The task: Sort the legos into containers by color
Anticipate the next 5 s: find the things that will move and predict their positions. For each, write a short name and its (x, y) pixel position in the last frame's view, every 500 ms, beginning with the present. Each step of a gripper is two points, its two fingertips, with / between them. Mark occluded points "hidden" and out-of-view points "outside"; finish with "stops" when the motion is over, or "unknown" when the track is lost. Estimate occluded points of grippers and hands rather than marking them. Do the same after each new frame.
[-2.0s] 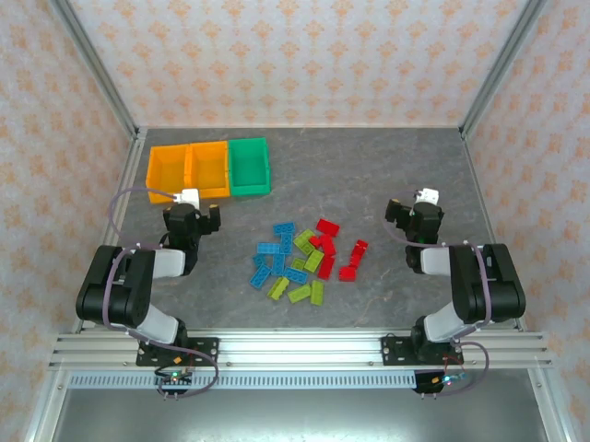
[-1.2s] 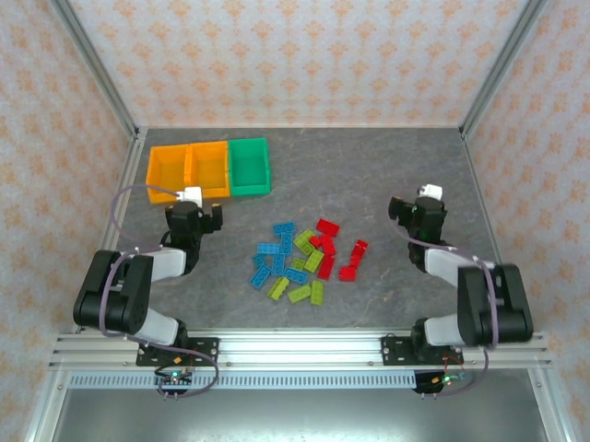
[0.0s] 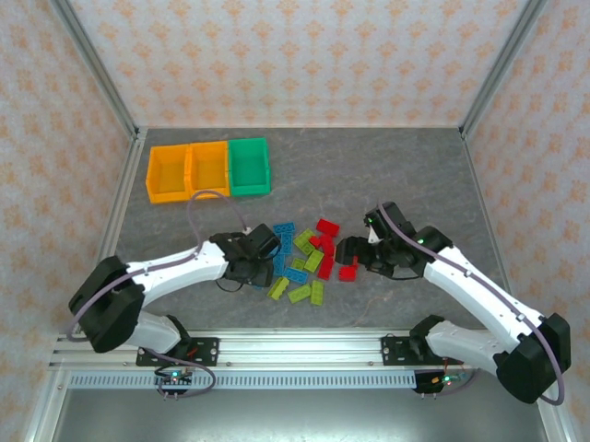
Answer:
blue lego brick: (261, 276) hidden (263, 219) hidden (257, 177) hidden (254, 168) (254, 168) (254, 168) hidden hidden
red lego brick: (327, 227) (327, 227) (327, 227) (327, 227) (327, 227) (327, 227) (327, 225) (326, 218) (322, 201) (231, 168) (221, 176)
robot's left gripper: (245, 273)/(264, 276) (256, 280)/(264, 282) (257, 228)/(266, 229) (245, 168)/(253, 167) (243, 167)/(257, 166) (244, 197)/(263, 204) (221, 208)/(255, 222) (216, 204)/(250, 221) (202, 206)/(238, 221) (174, 204)/(213, 212) (173, 202)/(212, 209)
robot's right gripper: (340, 257)/(366, 264) (339, 257)/(365, 265) (333, 225)/(360, 233) (328, 218)/(355, 226) (330, 215)/(358, 224) (317, 223)/(345, 222) (321, 231)/(339, 229) (326, 227)/(335, 226) (322, 212)/(327, 212) (233, 182)/(238, 182) (216, 171)/(225, 171)

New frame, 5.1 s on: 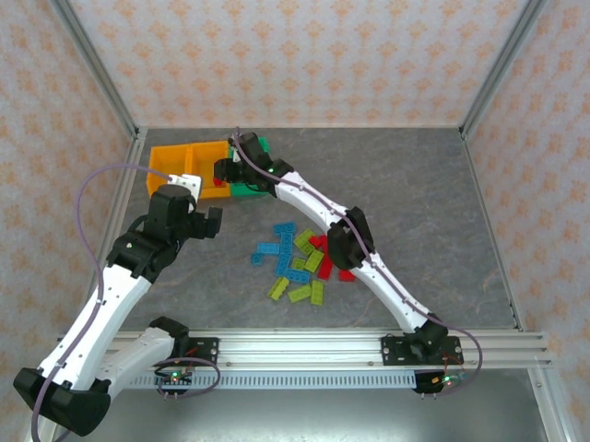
red lego brick: (219, 178) (207, 181) stops
lime green lego brick: (278, 288) (278, 288) (278, 288) (278, 288) (278, 288) hidden hidden (170, 168) hidden (172, 168) (172, 168)
robot's left gripper: (173, 202)/(212, 209) (173, 202)/(212, 209) (237, 229)/(265, 231) (273, 277)/(291, 286) (275, 286)/(282, 291) (242, 230)/(249, 231) (161, 162)/(167, 160) (159, 156)/(174, 148) (202, 186)/(224, 186) (188, 213)/(223, 219) (170, 212)/(208, 216)
robot's right gripper: (215, 171)/(225, 171) (223, 162)/(236, 162) (316, 214)/(340, 213) (338, 219)/(367, 223) (336, 220)/(366, 225) (329, 223)/(358, 227) (328, 221)/(357, 227) (325, 221)/(354, 228) (275, 218)/(306, 216) (273, 229)/(293, 225) (268, 196)/(286, 196)

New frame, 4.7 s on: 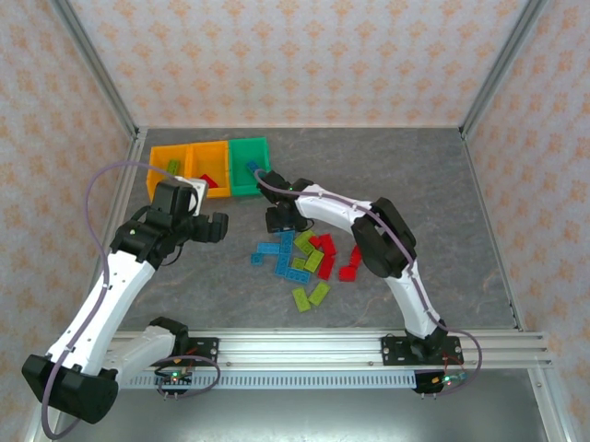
blue lego brick: (283, 228) hidden (245, 179) stops
robot's left gripper: (185, 214)/(220, 220) (168, 210)/(207, 214) (170, 211)/(209, 215) (177, 213)/(213, 216) (248, 259)/(275, 264) (283, 292)/(307, 298) (284, 289)/(304, 291) (279, 291)/(295, 292) (276, 295)/(305, 307) (280, 297)/(297, 305) (289, 299)/(294, 301)
robot's right gripper: (275, 227)/(292, 225) (253, 167)/(271, 165) (236, 163)/(259, 157) (256, 161)/(283, 153) (337, 220)/(369, 221) (342, 219)/(376, 222) stops

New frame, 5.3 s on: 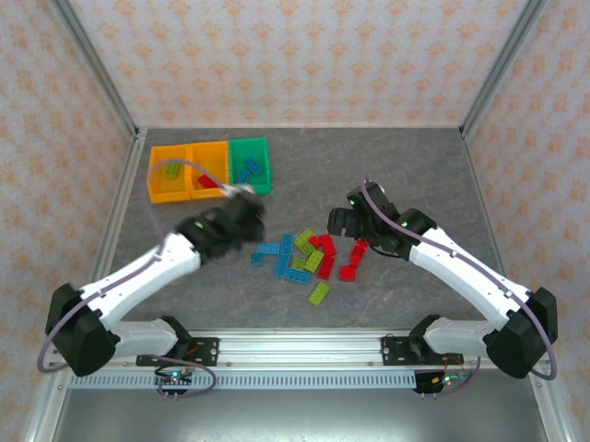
lime green lego brick: (319, 294) (319, 294) (319, 294) (319, 294) hidden hidden hidden hidden (167, 169) stops
blue lego brick: (298, 275) (298, 275) (298, 275) (298, 275) hidden hidden (284, 285) stops
robot's left gripper: (252, 226)/(258, 225) (163, 162)/(167, 160) (157, 154)/(176, 143) (291, 238)/(311, 246) (313, 289)/(330, 301) (320, 293)/(327, 299) (304, 263)/(312, 266) (195, 175)/(202, 172) (164, 155)/(178, 147) (211, 152)/(229, 147) (239, 201)/(266, 217)
robot's right gripper: (337, 221)/(369, 226) (337, 218)/(370, 223) (341, 217)/(374, 222) (357, 213)/(386, 227) (363, 215)/(392, 230) (365, 217)/(394, 232) (348, 218)/(374, 231) (330, 223)/(355, 231) (336, 221)/(362, 229) (333, 227)/(362, 236) (352, 227)/(378, 241)

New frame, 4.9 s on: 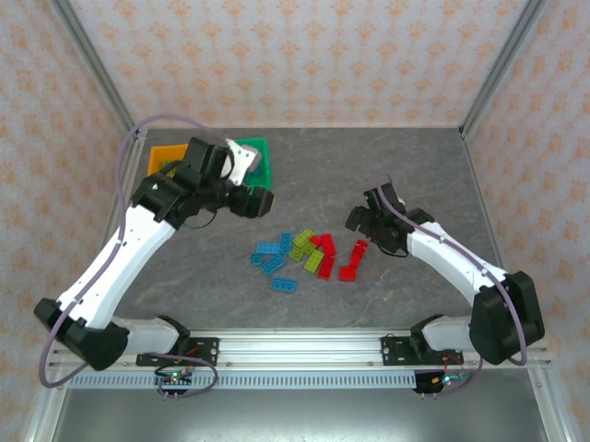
red lego brick: (360, 249) (360, 249) (329, 218) (247, 178) (212, 174) (215, 176) (218, 174) (218, 174) (218, 174) (218, 174) hidden
blue lego brick: (286, 242) (286, 242) (286, 242) (286, 242) (286, 242) (286, 242) (286, 242) (285, 240) (280, 231) (276, 221) hidden
robot's left gripper: (244, 187)/(269, 198) (231, 219)/(259, 240) (195, 202)/(231, 217) (158, 197)/(198, 199) (155, 198)/(196, 199) (155, 198)/(195, 199) (202, 202)/(238, 206) (269, 229)/(291, 232) (280, 232)/(294, 233) (278, 222)/(286, 223) (248, 149)/(257, 148)
robot's right gripper: (355, 223)/(382, 237) (355, 243)/(365, 249) (332, 210)/(340, 213) (244, 169)/(252, 170) (212, 154)/(224, 154) (216, 159)/(235, 160) (307, 200)/(334, 196) (339, 230)/(368, 229) stops

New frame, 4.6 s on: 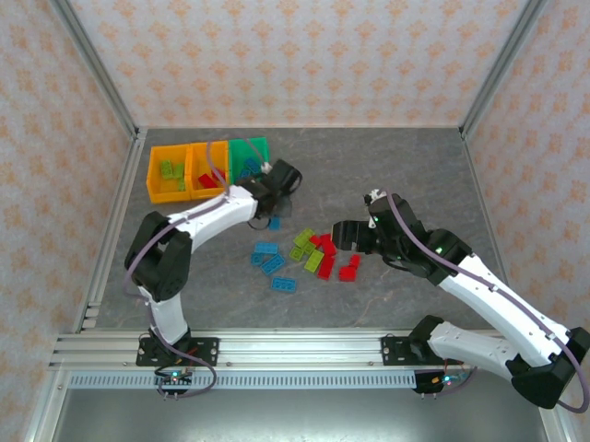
blue lego brick: (275, 219) hidden hidden hidden hidden hidden hidden hidden (261, 176) stops
small red lego brick: (355, 261) (355, 261) (355, 261) (355, 261) hidden hidden hidden hidden hidden (205, 178) (205, 178)
robot's left gripper: (271, 206)/(279, 206) (245, 145)/(258, 143) (246, 149)/(263, 148) (255, 199)/(275, 213) (247, 215)/(272, 245) (196, 205)/(233, 227) (151, 201)/(192, 206) (161, 199)/(201, 206) (186, 198)/(224, 200) (249, 231)/(281, 233) (255, 242)/(279, 245)
robot's right gripper: (338, 231)/(367, 231) (340, 229)/(369, 231) (349, 229)/(380, 237) (350, 253)/(370, 259) (356, 257)/(361, 259) (282, 191)/(287, 190) (218, 165)/(223, 164) (208, 167)/(224, 163) (239, 173)/(262, 169) (308, 239)/(339, 235) (314, 239)/(347, 239)

